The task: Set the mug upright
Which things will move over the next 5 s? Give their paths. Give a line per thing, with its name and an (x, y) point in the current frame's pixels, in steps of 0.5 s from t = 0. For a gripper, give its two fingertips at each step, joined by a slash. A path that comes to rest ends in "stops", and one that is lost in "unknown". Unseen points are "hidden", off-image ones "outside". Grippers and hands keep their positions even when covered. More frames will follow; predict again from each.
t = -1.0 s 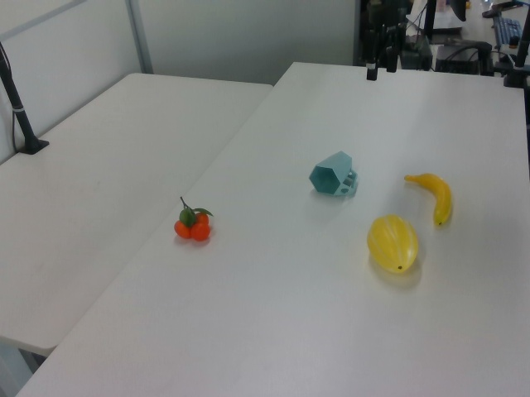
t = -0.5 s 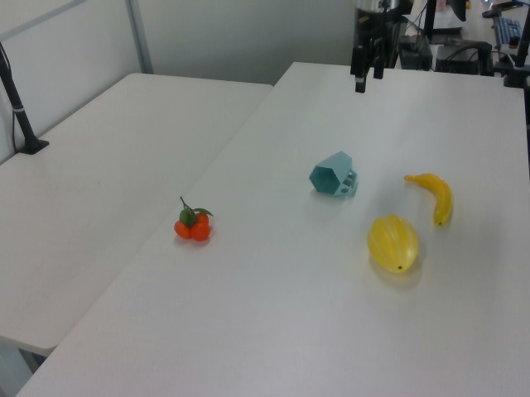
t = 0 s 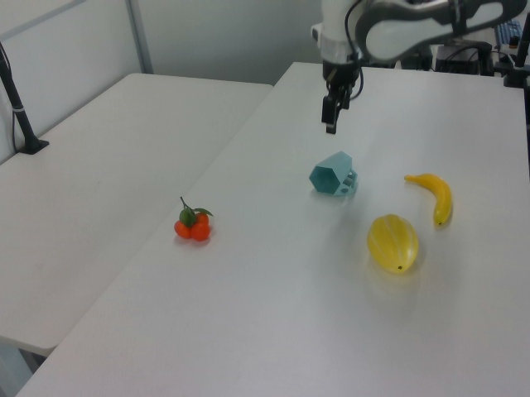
teal faceted mug: (334, 174) (334, 174) (334, 174) (335, 170) (333, 165) (326, 148) (316, 148) (311, 150) (312, 153) (317, 153) (319, 152)
robot gripper: (330, 133)/(344, 108) (323, 164)/(334, 136) (321, 177)/(331, 153) (322, 170)/(327, 161) (321, 160)/(326, 154) (329, 131)/(331, 127) (322, 132)/(325, 129) (319, 135)/(322, 132) (319, 138)/(323, 134) (324, 138)/(327, 135) (326, 138)/(329, 134)

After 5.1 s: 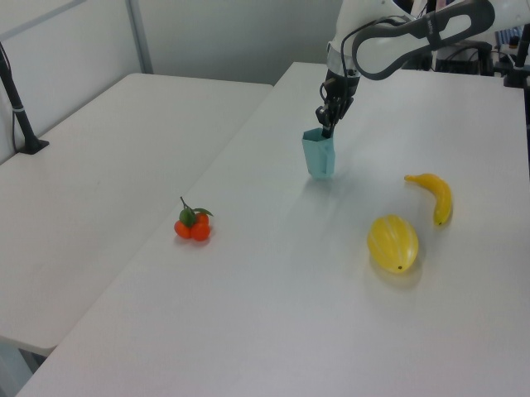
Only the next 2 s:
teal faceted mug: (320, 152) (323, 153) (337, 143) (343, 133) (342, 128)
robot gripper: (326, 137)/(330, 134) (330, 137)/(333, 133) (342, 126)/(346, 122) (349, 115)/(352, 112) (349, 110)/(352, 107)

